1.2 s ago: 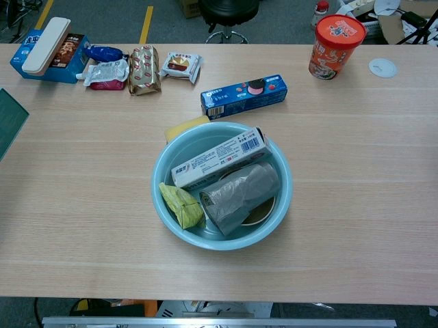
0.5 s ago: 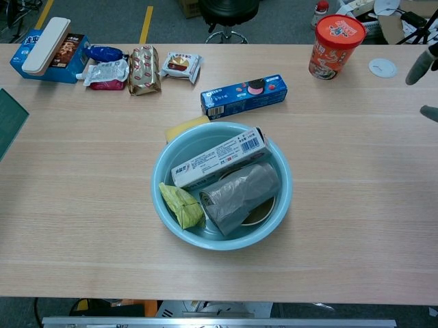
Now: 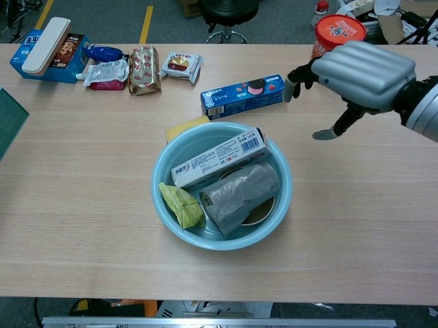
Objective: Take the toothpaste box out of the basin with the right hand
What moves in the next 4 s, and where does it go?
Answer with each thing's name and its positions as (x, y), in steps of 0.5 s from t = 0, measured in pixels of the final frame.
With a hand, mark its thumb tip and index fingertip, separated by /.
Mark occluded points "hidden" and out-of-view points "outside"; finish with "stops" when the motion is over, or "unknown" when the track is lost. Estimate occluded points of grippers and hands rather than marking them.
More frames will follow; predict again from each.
white toothpaste box: (221, 160) (221, 160) (219, 157) (227, 115) (268, 86) (287, 83) (272, 108) (272, 123) (271, 122)
green leaf-wrapped dumpling: (183, 206) (183, 206) (183, 205) (179, 198) stops
five-fingered robot hand: (314, 136)/(287, 100) (276, 152)/(249, 122) (256, 152)/(234, 130) (260, 115)/(243, 93) (302, 89)/(287, 66) (320, 88)/(307, 65) (304, 107)/(288, 75) (306, 113)/(281, 66) outside

